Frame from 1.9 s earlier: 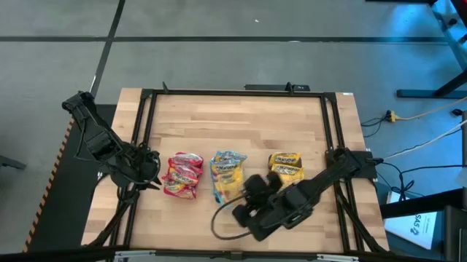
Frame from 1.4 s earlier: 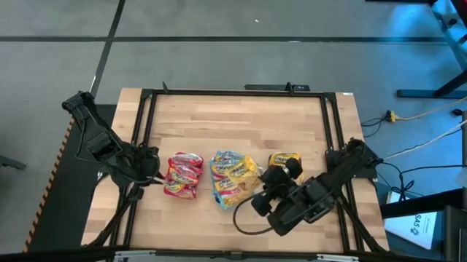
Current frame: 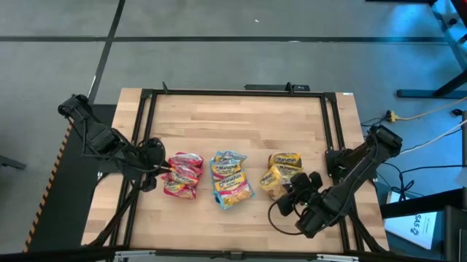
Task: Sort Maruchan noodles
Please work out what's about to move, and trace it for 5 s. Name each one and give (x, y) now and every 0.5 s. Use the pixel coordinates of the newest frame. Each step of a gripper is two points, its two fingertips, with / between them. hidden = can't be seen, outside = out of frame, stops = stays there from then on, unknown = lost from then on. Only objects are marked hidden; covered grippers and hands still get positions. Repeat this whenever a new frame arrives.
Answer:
yellow Maruchan noodle packet: (274, 182) (273, 186) (275, 192) (275, 196) (274, 197) (275, 199) (275, 201) stops
yellow Maruchan noodle packet: (286, 179) (280, 179) (280, 183) (280, 185) (279, 185) (281, 187) stops
yellow Maruchan noodle packet: (285, 165) (282, 166) (283, 170) (283, 172) (283, 172) (284, 175) stops
black tray: (285, 179) (280, 179) (280, 184) (280, 187) (279, 187) (281, 189) (281, 191) stops
robot's right gripper: (285, 184)/(285, 184) (282, 197)/(282, 197) (289, 205)/(289, 205) (288, 209)/(288, 209) (286, 209)/(286, 209) (287, 213)/(289, 210) (286, 213)/(289, 209) (290, 211)/(293, 207) (292, 216)/(297, 209) (296, 220)/(301, 210) (279, 193)/(284, 183)

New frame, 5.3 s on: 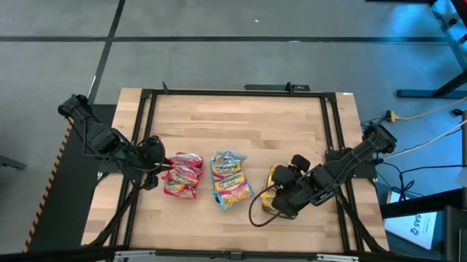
robot's right gripper: (276, 186)/(281, 176) (272, 184)/(278, 175) (273, 183)/(279, 176) (282, 194)/(284, 191) (284, 201)/(286, 198) (284, 193)/(286, 191) (278, 217)/(279, 214) (281, 223)/(282, 220) (289, 219)/(290, 216) (264, 220)/(264, 217) (252, 161)/(254, 158)

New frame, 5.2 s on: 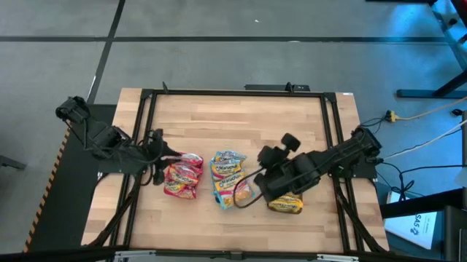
blue Maruchan noodle packet: (233, 189) (233, 189) (233, 189) (233, 189) (231, 190) (231, 191) (231, 191) (231, 191) (226, 177) (223, 177) (223, 184)
robot's left gripper: (183, 157)/(183, 161) (183, 149)/(183, 152) (191, 150)/(190, 153) stops
robot's right gripper: (264, 153)/(266, 151) (273, 152)/(275, 150) (246, 155)/(246, 152) (243, 172)/(245, 166) (242, 180)/(246, 173) (240, 183)/(243, 176) (241, 181)/(242, 178) (242, 183)/(243, 183) (233, 177)/(233, 177) (230, 172)/(230, 172) (235, 185)/(235, 185)

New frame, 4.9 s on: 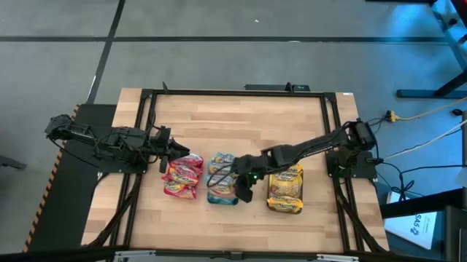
robot's left gripper: (190, 151)/(190, 154) (190, 151)/(190, 154) (190, 151)/(190, 154) (190, 151)/(190, 154) (190, 151)/(190, 154) (190, 151)/(190, 154) (190, 151)/(190, 154) (190, 151)/(190, 154) (190, 151)/(190, 154) (190, 151)/(190, 154) (178, 150)/(178, 153)
robot's right gripper: (234, 185)/(234, 185) (236, 188)/(236, 188) (234, 192)/(235, 189) (230, 191)/(232, 185) (234, 193)/(236, 187) (235, 196)/(237, 190) (239, 194)/(242, 185) (247, 182)/(252, 174) (250, 160)/(255, 152) (232, 156)/(237, 147) (224, 158)/(228, 150)

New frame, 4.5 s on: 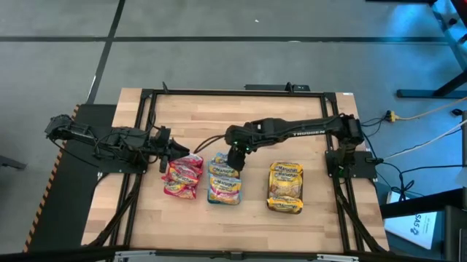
robot's left gripper: (190, 151)/(190, 154) (178, 150)/(178, 153) (175, 150)/(175, 153) stops
robot's right gripper: (232, 156)/(237, 147) (224, 158)/(228, 150) (225, 158)/(229, 149) (226, 163)/(229, 155) (227, 160)/(228, 157) (229, 155)/(229, 154) (232, 156)/(232, 156) (232, 158)/(232, 158) (230, 157)/(230, 156) (230, 158)/(231, 155) (228, 157)/(231, 152)

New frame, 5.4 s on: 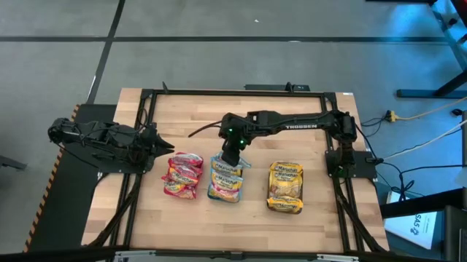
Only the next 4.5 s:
robot's right gripper: (224, 156)/(226, 151) (223, 157)/(224, 154) (221, 159)/(222, 157) (220, 159)/(221, 157) (218, 161)/(220, 157) (211, 157)/(215, 151) (218, 158)/(220, 154) (225, 154)/(228, 150) (224, 156)/(224, 155) (221, 161)/(221, 160)

